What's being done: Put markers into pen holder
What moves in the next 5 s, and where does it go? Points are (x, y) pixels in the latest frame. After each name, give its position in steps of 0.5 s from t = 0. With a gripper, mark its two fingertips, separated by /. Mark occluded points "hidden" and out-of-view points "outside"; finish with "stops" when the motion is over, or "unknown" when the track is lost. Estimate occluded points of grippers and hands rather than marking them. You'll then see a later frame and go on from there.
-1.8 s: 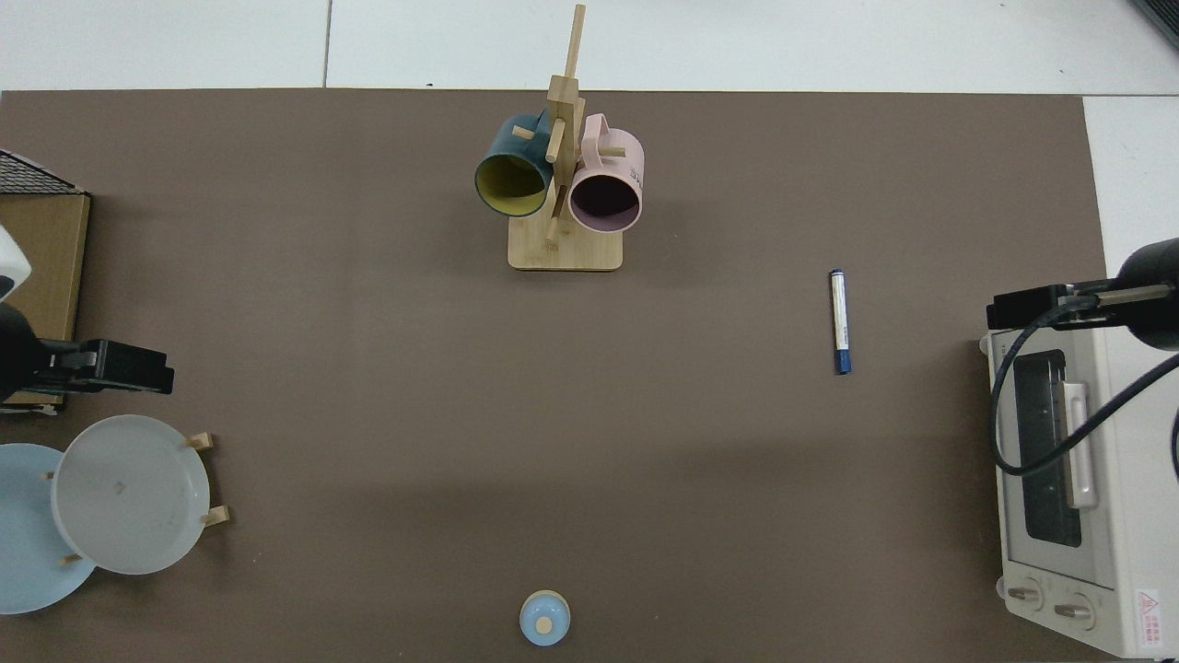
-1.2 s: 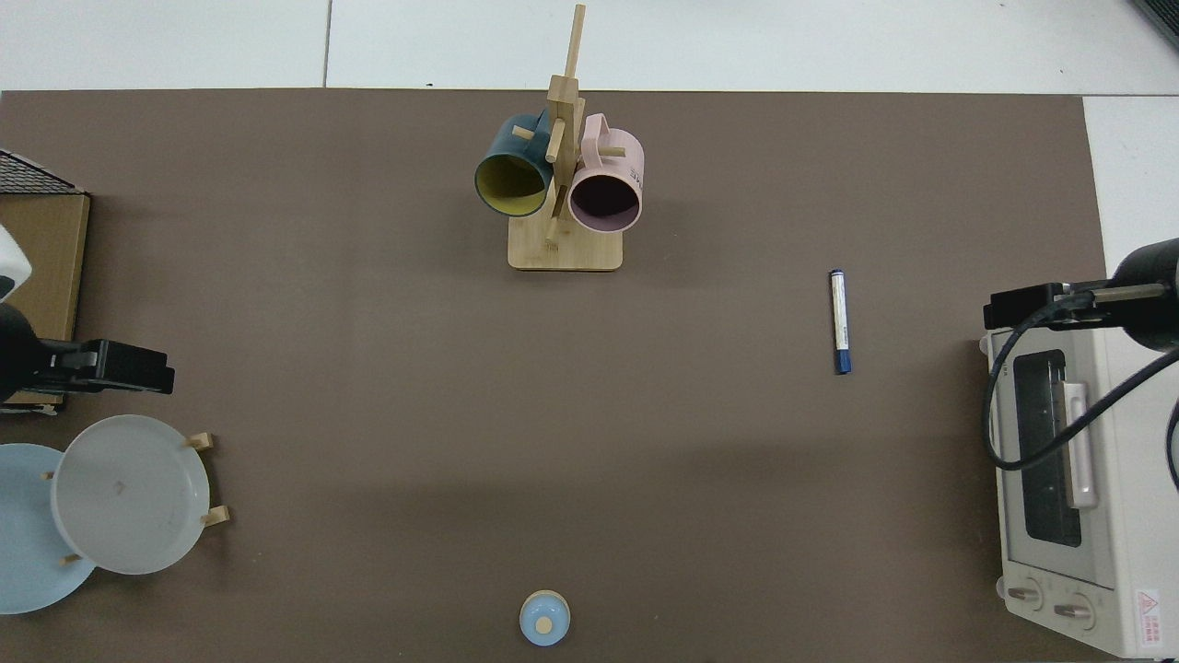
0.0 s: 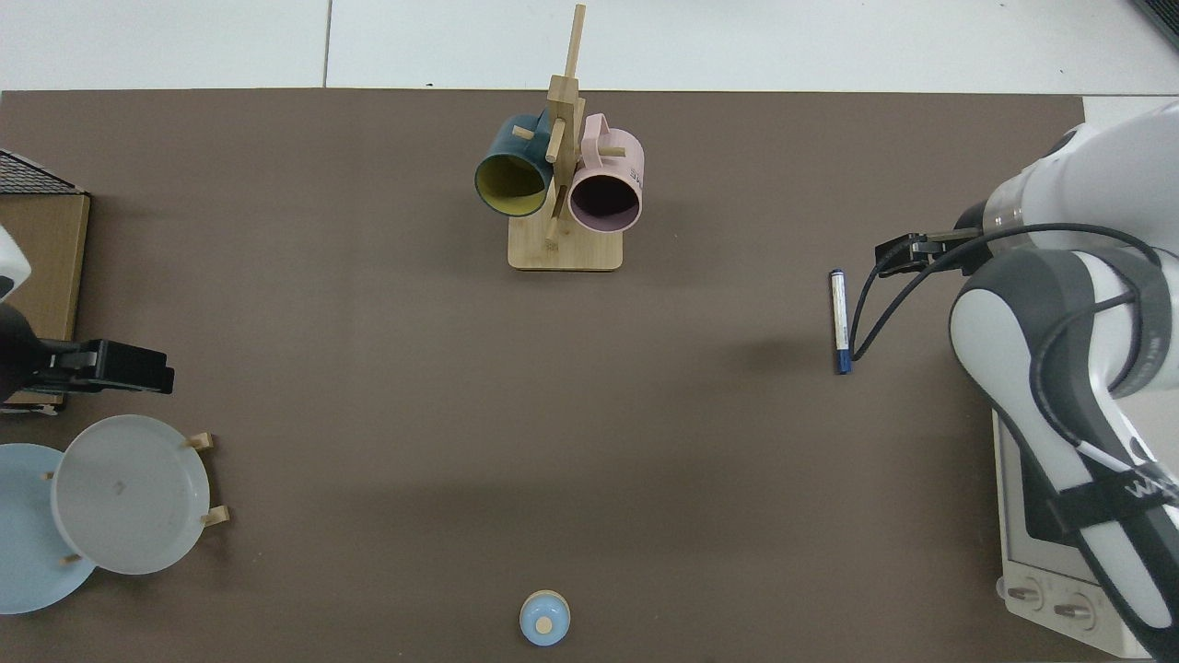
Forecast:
white marker with blue cap: (840, 322) (840, 322) (840, 322) (840, 322) (839, 322) (823, 317) (805, 298) (765, 312) (702, 359) (669, 401) (664, 425)
robot's left gripper: (166, 383)/(63, 386) (166, 383)/(63, 386) (166, 383)/(63, 386) (166, 383)/(63, 386) (166, 383)/(63, 386) (166, 383)/(63, 386) (171, 377)/(69, 379) (261, 365)/(157, 357) (350, 377)/(258, 337) (529, 432)/(446, 380) (583, 464)/(503, 409)
robot's right gripper: (958, 267)/(881, 269) (906, 283)/(839, 283) (882, 290)/(819, 289) (876, 285)/(816, 285) (850, 282)/(831, 282) (829, 282)/(818, 280) (835, 259)/(823, 253) (805, 279)/(795, 269) (751, 333)/(741, 319) (722, 387)/(713, 372) (710, 409)/(699, 394)

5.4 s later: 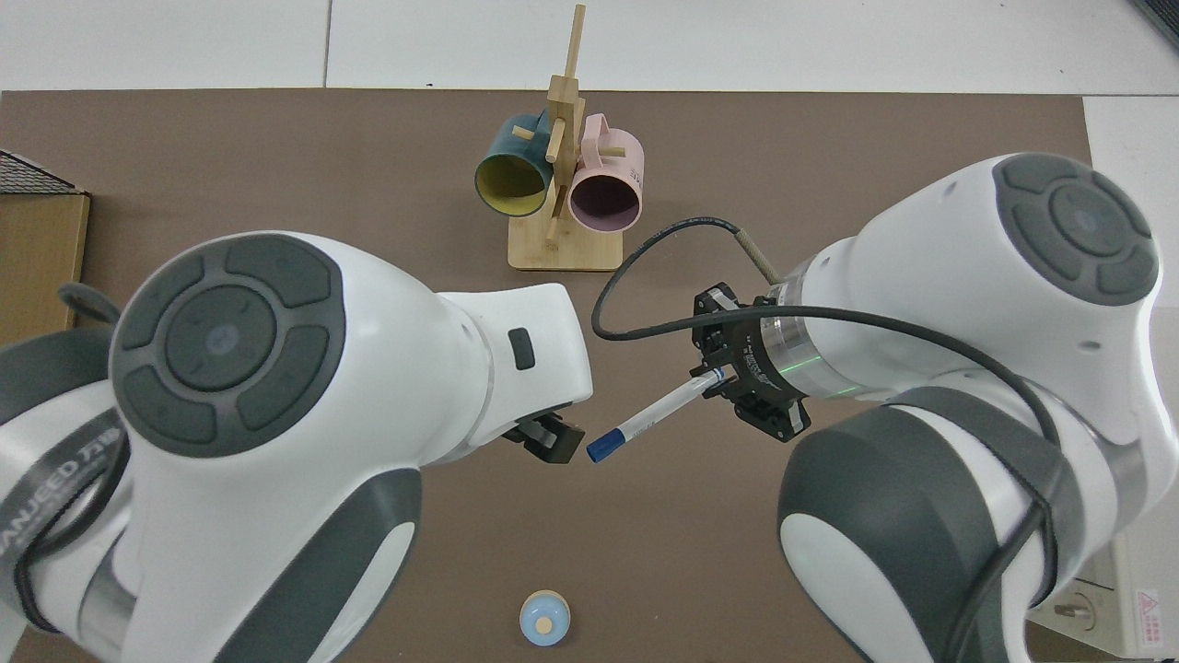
robot's left gripper: (552, 425)/(465, 375) (611, 464)/(522, 408) (628, 479)/(556, 431) (596, 459)/(576, 447) (590, 461)/(587, 460) (610, 475)/(576, 458) (617, 475)/(559, 443) (590, 467)/(569, 456) (589, 480)/(569, 470) (569, 493)/(551, 484) (481, 517)/(462, 508)
robot's right gripper: (709, 390)/(700, 375) (700, 394)/(692, 378) (692, 396)/(685, 380) (691, 399)/(684, 382) (687, 396)/(680, 379) (686, 396)/(679, 379) (687, 397)/(680, 380) (692, 399)/(684, 383) (688, 402)/(679, 386) (693, 421)/(665, 374) (724, 428)/(667, 348)

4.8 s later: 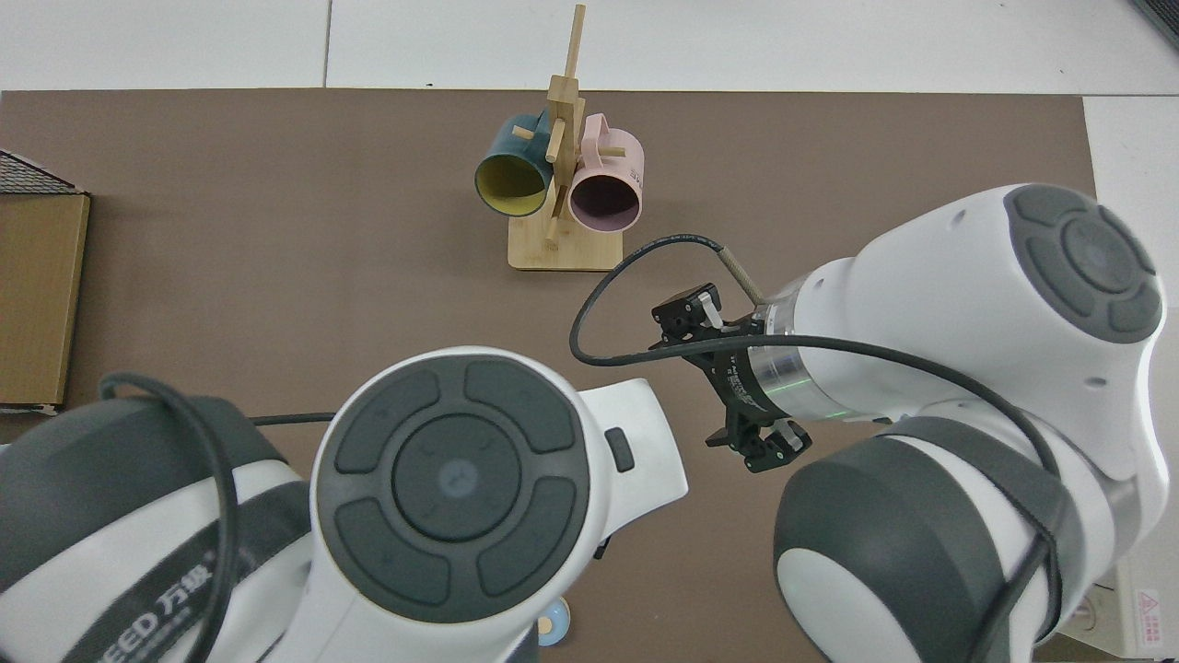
robot's left gripper: (543, 503)/(524, 494) (338, 527)/(320, 516) (67, 520)/(48, 504) outside outside outside outside outside outside outside outside
robot's right gripper: (710, 436)/(660, 355) (792, 387)/(729, 315) (854, 346)/(779, 301) (949, 297)/(864, 303) (1008, 282)/(923, 310) stops

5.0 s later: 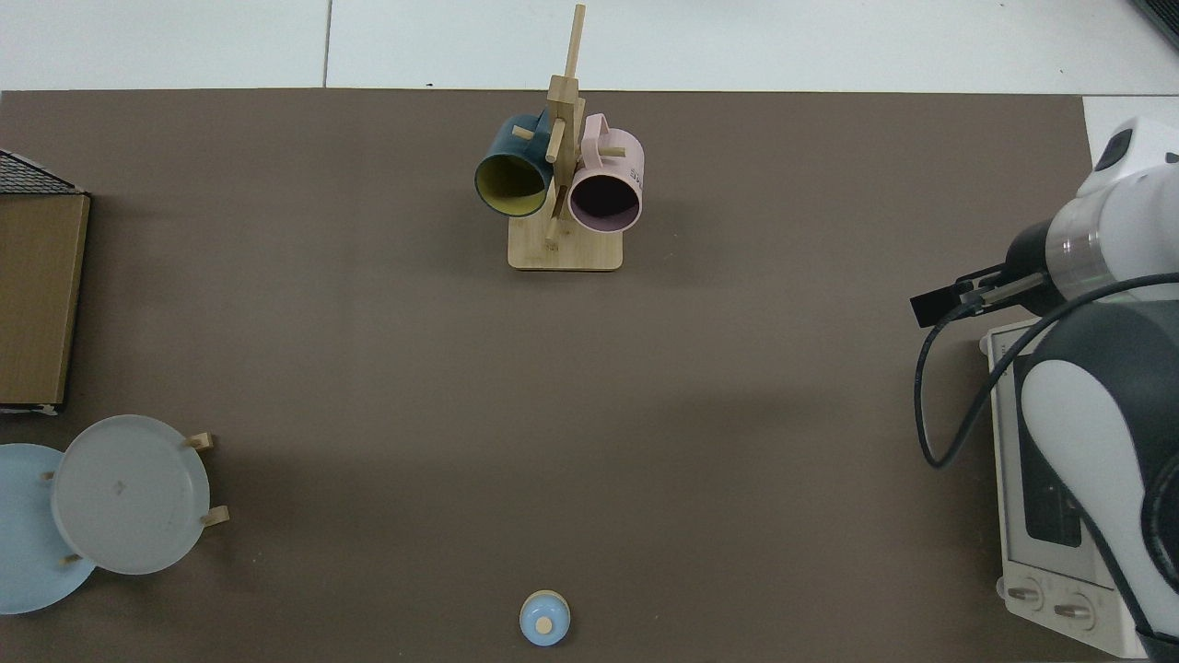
robot's left gripper: outside outside outside outside outside outside outside outside outside outside (40, 360)/outside

